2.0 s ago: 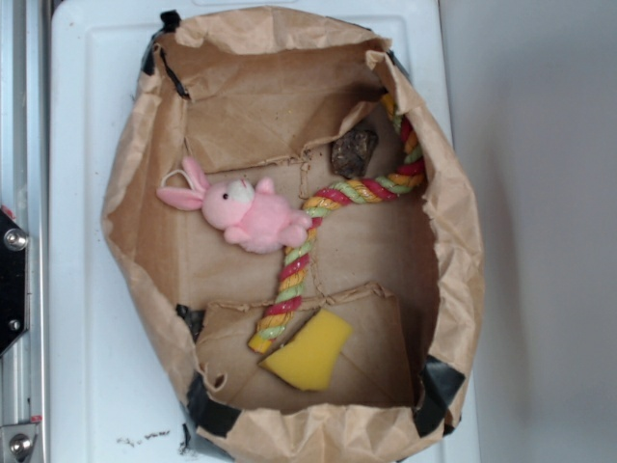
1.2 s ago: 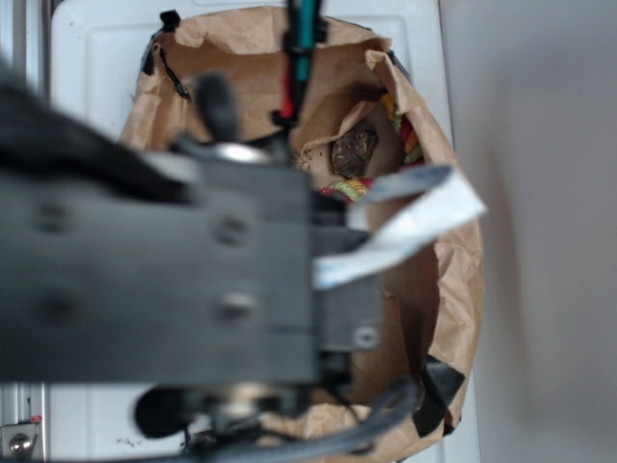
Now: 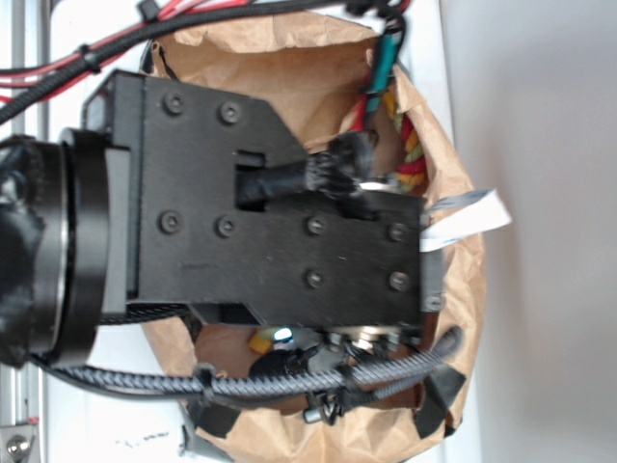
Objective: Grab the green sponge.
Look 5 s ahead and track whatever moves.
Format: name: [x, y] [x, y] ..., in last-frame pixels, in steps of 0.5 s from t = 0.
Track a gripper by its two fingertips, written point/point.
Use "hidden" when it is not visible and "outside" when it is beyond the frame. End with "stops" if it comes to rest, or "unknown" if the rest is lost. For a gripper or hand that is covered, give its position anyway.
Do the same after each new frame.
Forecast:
yellow sponge with green backing: hidden hidden [308, 351] [307, 350] [305, 349] [280, 375] [275, 380] stops
black robot gripper: [275, 207]/[281, 334] [293, 213]/[325, 329] [299, 229]/[360, 333] [283, 239]/[351, 333] [265, 236]/[323, 323] [225, 268]/[299, 345] [214, 285]/[297, 364] [227, 293]/[315, 370] [247, 287]/[337, 357] [250, 293]/[325, 353] [246, 297]/[313, 353]

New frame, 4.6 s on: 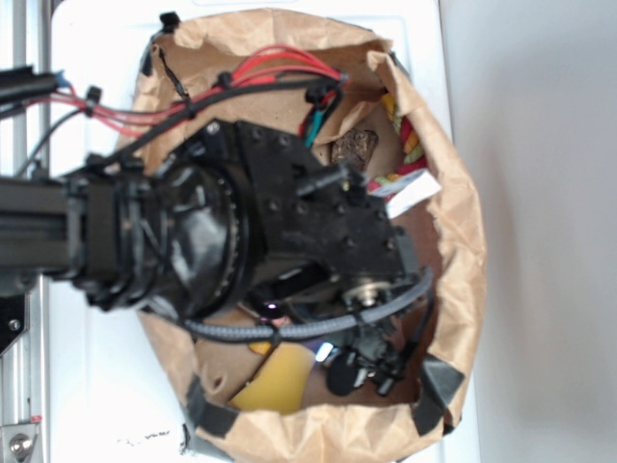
black robot gripper: [251, 294]/[322, 352] [243, 302]/[311, 357] [228, 324]/[297, 374] [215, 338]/[282, 388] [202, 347]/[268, 400] [213, 356]/[280, 403] [236, 362]/[287, 405] [256, 362]/[291, 409] [253, 352]/[275, 405] [228, 327]/[247, 380] [236, 275]/[255, 328]

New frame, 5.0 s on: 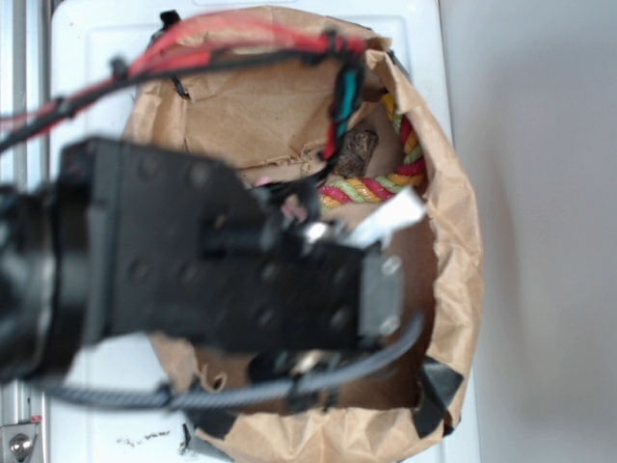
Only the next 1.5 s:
yellow sponge with green backing: hidden [305, 258] [290, 258] [275, 257]
black robot gripper: [236, 275]/[255, 328] [301, 226]/[331, 280] [288, 223]/[319, 279] [275, 220]/[306, 278]

